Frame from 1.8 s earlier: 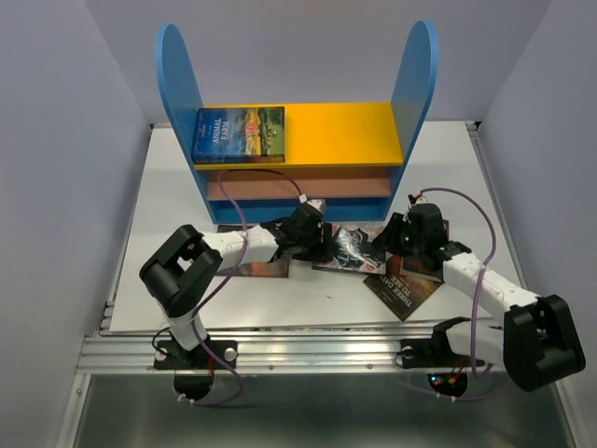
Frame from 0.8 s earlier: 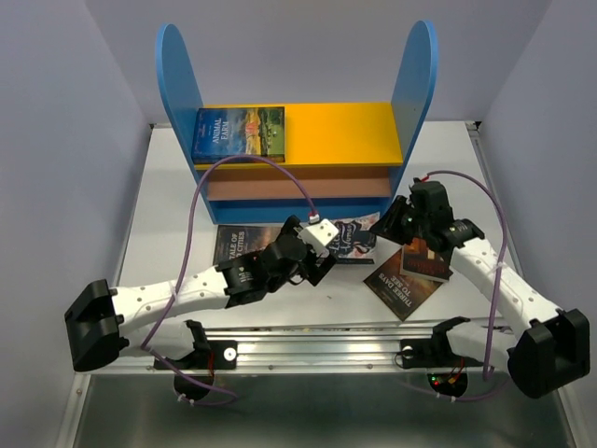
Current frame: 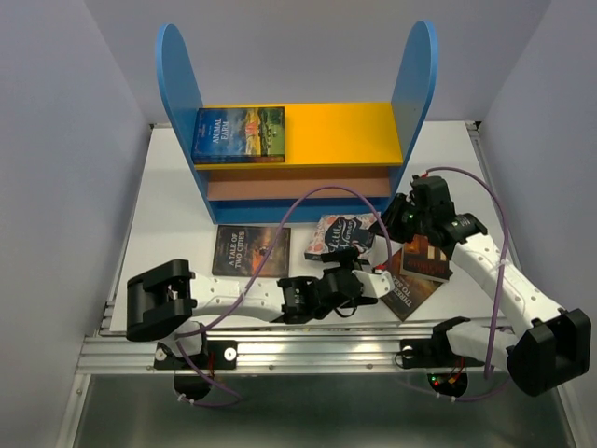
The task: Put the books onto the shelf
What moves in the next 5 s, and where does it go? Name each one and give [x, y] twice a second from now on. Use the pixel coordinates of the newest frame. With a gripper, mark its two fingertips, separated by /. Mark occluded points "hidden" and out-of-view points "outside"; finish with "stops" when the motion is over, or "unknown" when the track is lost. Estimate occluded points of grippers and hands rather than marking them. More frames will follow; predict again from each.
floral Little Women book: [341, 238] [340, 240] [339, 241] [338, 242] [341, 219] [343, 174] [306, 101] [262, 107] [239, 119] [239, 122] [239, 126]
robot's left gripper: [345, 252]/[357, 282] [351, 240]/[361, 270] [343, 238]/[351, 261] [344, 244]/[347, 251] [333, 233]/[335, 241] [339, 178]/[344, 189] [315, 104]/[320, 114] [274, 112]/[277, 120] [250, 120]/[253, 128] [250, 124]/[252, 132] [249, 128]/[251, 136]
robot's right gripper: [368, 228]/[373, 231] [366, 230]/[371, 233] [361, 228]/[366, 231] [362, 225]/[367, 228] [389, 200]/[416, 218] [401, 213]/[429, 231] [401, 218]/[429, 236] stops

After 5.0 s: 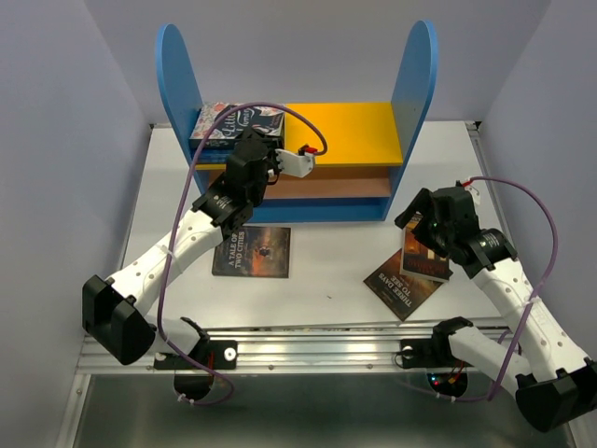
robot's left gripper: [249, 128]/[251, 136] [244, 126]/[249, 144] [242, 118]/[252, 149] [247, 116]/[258, 154] [259, 96]/[293, 127] [265, 149]/[299, 150] [279, 166]/[310, 165] [277, 155]/[310, 153] [276, 152]/[309, 150] [257, 202]/[287, 202] [231, 259]/[260, 246]
robot's right gripper: [399, 218]/[426, 238] [399, 220]/[426, 239] [397, 221]/[424, 240] [395, 222]/[422, 241] [394, 224]/[420, 242] [394, 229]/[420, 247] [393, 232]/[420, 249] [393, 236]/[420, 252] [393, 235]/[420, 251] [371, 243]/[396, 253] [333, 264]/[358, 265]

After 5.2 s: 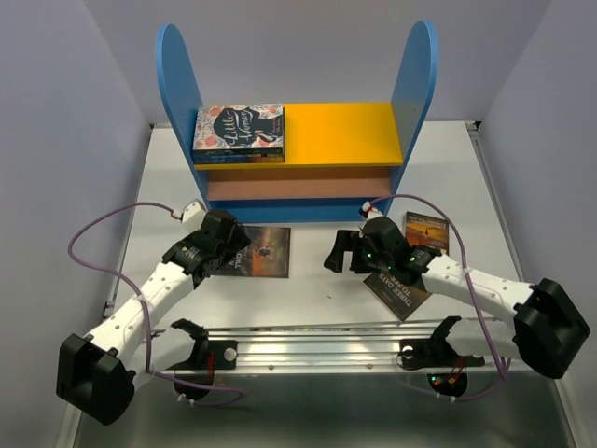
dark A Tale of Two Cities book: [252, 251] [252, 251] [252, 251] [252, 250] [252, 248] [251, 250] [277, 245] [299, 252] [307, 245] [312, 234] [311, 232]
robot's left gripper: [216, 258]/[241, 239] [203, 264]/[223, 241] [206, 266]/[226, 244] [208, 260]/[228, 238] [213, 254]/[223, 245] [213, 255]/[226, 242] [241, 231]/[266, 220] [293, 197]/[312, 227] [329, 190]/[324, 230] [312, 218]/[315, 254] [315, 236]/[318, 270]
robot's right gripper: [324, 264]/[349, 264] [290, 248]/[316, 242] [274, 238]/[301, 232] [263, 240]/[287, 234] [257, 237]/[276, 231] [274, 236]/[275, 236] [298, 228]/[300, 228] [320, 231]/[322, 231] [328, 224]/[330, 225] [334, 215]/[336, 217] [332, 215]/[334, 216]

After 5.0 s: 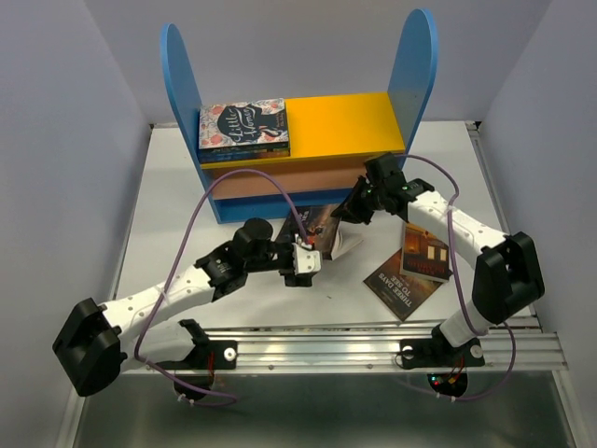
dark A Tale of Two Cities book: [311, 232] [307, 231] [311, 233] [316, 234] [320, 232] [326, 216] [346, 162] [349, 110] [311, 73] [268, 98] [249, 114]
robot's left gripper: [315, 236]/[318, 270] [316, 240]/[319, 273] [317, 238]/[320, 260] [321, 244]/[322, 250] [311, 239]/[313, 246] [312, 212]/[314, 220] [320, 159]/[323, 169] [345, 89]/[349, 99] [324, 77]/[328, 85] [285, 100]/[288, 107] [269, 114]/[272, 121]
robot's right gripper: [332, 215]/[334, 216] [329, 215]/[331, 217] [330, 218]/[331, 220] [334, 217]/[335, 220] [333, 204]/[351, 229] [379, 201]/[401, 225] [382, 222]/[407, 244] [376, 226]/[401, 246] [370, 226]/[395, 245] [365, 226]/[390, 245] [365, 226]/[390, 245]

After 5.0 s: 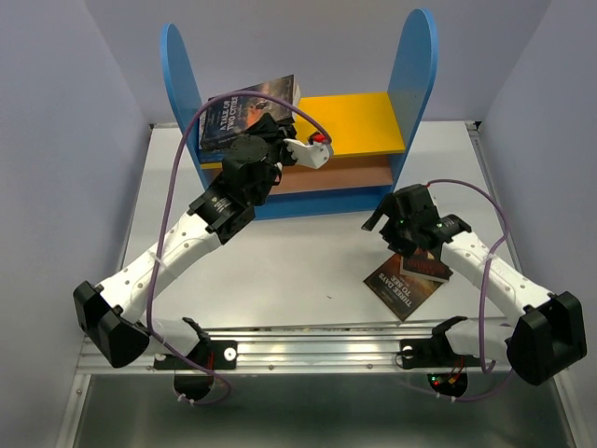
dark A Tale of Two Cities book: [249, 114] [247, 119] [244, 123] stops
robot's left gripper: [269, 114]/[272, 121] [268, 126]/[271, 133] [265, 135]/[266, 142] [265, 135]/[266, 142] [261, 125]/[265, 152] [261, 125]/[267, 162] [274, 85]/[296, 132] [251, 153]/[286, 153] [251, 170]/[251, 170] [250, 164]/[250, 164] [246, 159]/[246, 159]
robot's right gripper: [365, 226]/[390, 245] [364, 226]/[389, 245] [364, 227]/[388, 246] [363, 228]/[387, 247] [362, 227]/[387, 246] [362, 226]/[386, 245] [363, 223]/[387, 241] [363, 225]/[391, 235] [362, 224]/[390, 231] [311, 182]/[343, 174] [298, 136]/[333, 127]

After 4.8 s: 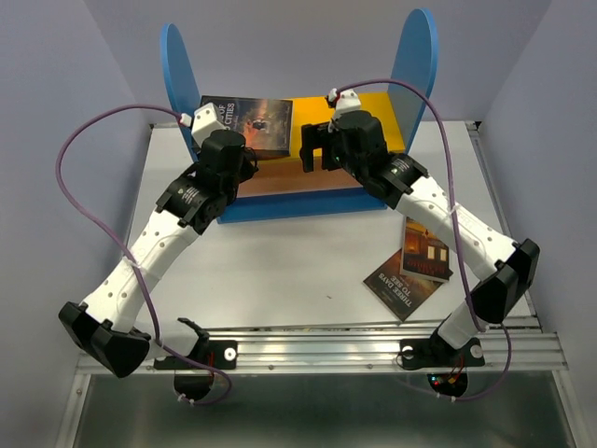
robot's left gripper: [246, 158]/[246, 158] [244, 155]/[244, 155] [233, 148]/[233, 148] [231, 147]/[231, 147] [230, 143]/[230, 143] [215, 149]/[242, 135] [245, 178]/[276, 172] [296, 219]/[323, 222] [364, 223]/[388, 229] [394, 235]/[416, 244] [402, 232]/[419, 239]
robot's right gripper: [302, 149]/[336, 141] [293, 130]/[328, 121] [289, 125]/[323, 115] [287, 124]/[321, 113] [287, 123]/[321, 111] [301, 121]/[337, 114] [364, 173]/[401, 178] [410, 233]/[440, 247] [433, 225]/[456, 247] [437, 217]/[456, 239] [429, 220]/[446, 242]

